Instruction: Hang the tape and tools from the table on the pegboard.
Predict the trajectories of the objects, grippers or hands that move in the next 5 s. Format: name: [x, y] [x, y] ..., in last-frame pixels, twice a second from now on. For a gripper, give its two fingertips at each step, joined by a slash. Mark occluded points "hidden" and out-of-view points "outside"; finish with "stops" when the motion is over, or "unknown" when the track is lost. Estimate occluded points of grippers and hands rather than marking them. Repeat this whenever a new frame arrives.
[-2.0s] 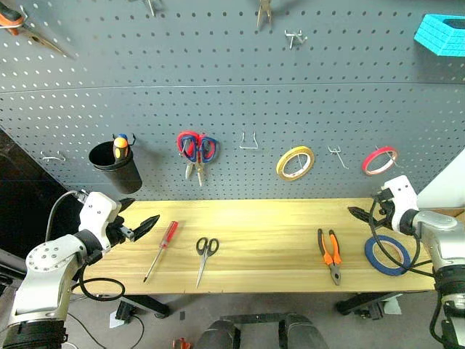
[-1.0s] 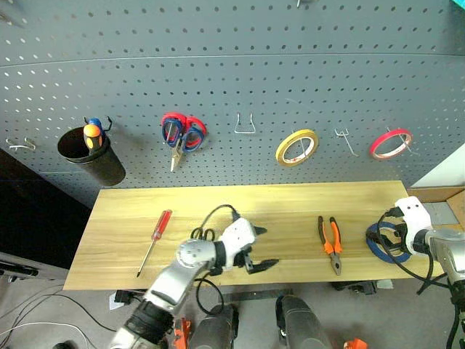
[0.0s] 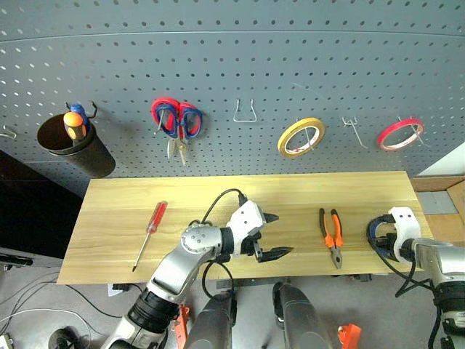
blue tape roll: [389, 237] [370, 189] [352, 141] [335, 133] [322, 135] [318, 130] [320, 128] [325, 129] [326, 130] [328, 131] [324, 130]
orange and black pliers: [333, 238] [327, 234] [321, 230] [318, 226] [320, 227] [318, 225] [318, 225] [320, 226] [306, 211] [226, 60] [218, 55]
black-handled scissors: [198, 240] [193, 242] [188, 244] stops
red-handled screwdriver: [151, 234] [145, 239] [139, 244] stops
left gripper: [279, 217]/[294, 248] [277, 197]/[294, 225] [275, 176]/[294, 202] [268, 174]/[288, 198] [268, 172]/[288, 198] [254, 214]/[267, 242] [254, 217]/[268, 245] [251, 216]/[266, 244] [235, 190]/[254, 215] [211, 177]/[237, 198] [193, 169]/[224, 185]
right gripper: [369, 239]/[378, 237] [347, 200]/[357, 196] [325, 160]/[337, 154] [312, 149]/[323, 144] [314, 175]/[344, 163] [313, 222]/[331, 204] [310, 228]/[328, 210] [309, 225]/[323, 220] [297, 217]/[314, 204] [211, 82]/[240, 63] [203, 71]/[232, 57]

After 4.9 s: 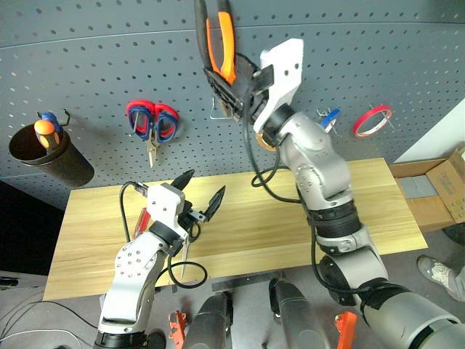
blue tape roll: [324, 130] [324, 130] [326, 132] [328, 134] [329, 136] [331, 137] [330, 139] [330, 140] [334, 141] stops
orange and black pliers: [219, 52] [212, 64] [222, 78] [232, 91] [238, 100] [241, 101] [241, 103] [243, 104] [246, 104] [250, 104] [251, 104]
black-handled scissors: [187, 242] [188, 242] [189, 242] [190, 242] [191, 243] [193, 242] [194, 243] [188, 222] [175, 187] [163, 151] [172, 153]
red-handled screwdriver: [139, 241] [139, 241] [141, 240] [143, 240] [144, 239] [146, 237] [147, 237] stops
left gripper: [195, 169]/[225, 185] [188, 167]/[220, 182] [186, 176]/[216, 190] [183, 185]/[212, 197] [171, 213]/[200, 223] [171, 244]/[200, 252] [181, 252]/[199, 254] [179, 229]/[189, 230] [169, 194]/[179, 194] [160, 158]/[169, 158] [171, 157]/[178, 159]
right gripper: [204, 69]/[234, 55] [199, 76]/[227, 67] [213, 112]/[241, 98] [226, 148]/[256, 129] [241, 217]/[259, 190] [244, 243]/[256, 214] [244, 246]/[256, 218] [240, 242]/[252, 213] [233, 236]/[245, 206] [227, 229]/[238, 198] [217, 212]/[230, 177]

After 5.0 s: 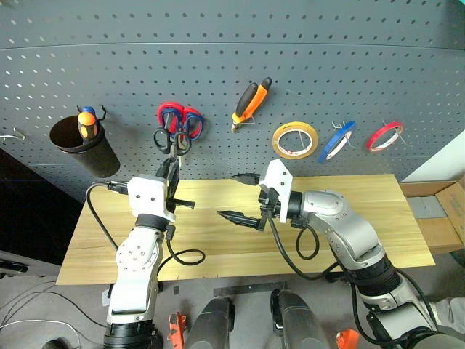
orange and black pliers: [251, 104] [249, 105] [248, 106] [249, 106] [250, 107] [250, 107] [252, 107] [256, 108] [254, 109] [256, 111] [257, 112]
black-handled scissors: [172, 153] [173, 148] [177, 140] [177, 141] [177, 142] [175, 142] [177, 142] [182, 142] stops
red-handled screwdriver: [150, 236] [150, 236] [150, 236] [150, 236] [150, 236] [147, 233] [128, 200] [85, 105] [22, 54] [34, 79] [46, 81]
left gripper: [171, 157]/[178, 159] [171, 152]/[178, 153] [174, 145]/[182, 146] [161, 179]/[174, 182] [147, 214]/[165, 218] [141, 225]/[156, 228] [123, 196]/[134, 197] [76, 103]/[93, 102] [7, 44]/[31, 40] [24, 79]/[45, 77] [36, 82]/[57, 80]
right gripper: [217, 212]/[230, 177] [217, 211]/[230, 175] [216, 209]/[230, 173] [215, 212]/[228, 176] [215, 216]/[227, 179] [215, 216]/[226, 179] [214, 211]/[226, 173] [206, 203]/[217, 163] [193, 181]/[210, 138] [186, 165]/[203, 121] [188, 167]/[205, 124]

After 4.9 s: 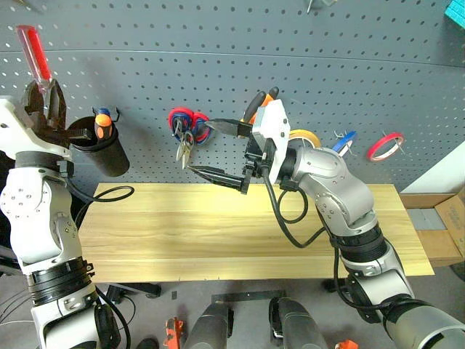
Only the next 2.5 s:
blue tape roll: [339, 149] [335, 148] [332, 147] [330, 147] [328, 149] [327, 151]
orange and black pliers: [258, 112] [253, 112] [250, 112] [246, 112] [246, 115] [247, 118]
black-handled scissors: [184, 145] [179, 146] [176, 146] [173, 147] [175, 149] [177, 150]
red-handled screwdriver: [44, 80] [54, 85] [65, 96] [77, 123] [85, 130] [92, 133]
left gripper: [33, 81]/[54, 79] [45, 86]/[65, 84] [53, 96]/[76, 95] [54, 117]/[96, 120] [84, 170]/[125, 173] [115, 222]/[150, 223]
right gripper: [187, 167]/[204, 123] [191, 170]/[206, 127] [196, 174]/[210, 132] [203, 182]/[218, 140] [248, 202]/[267, 176] [299, 222]/[323, 213]

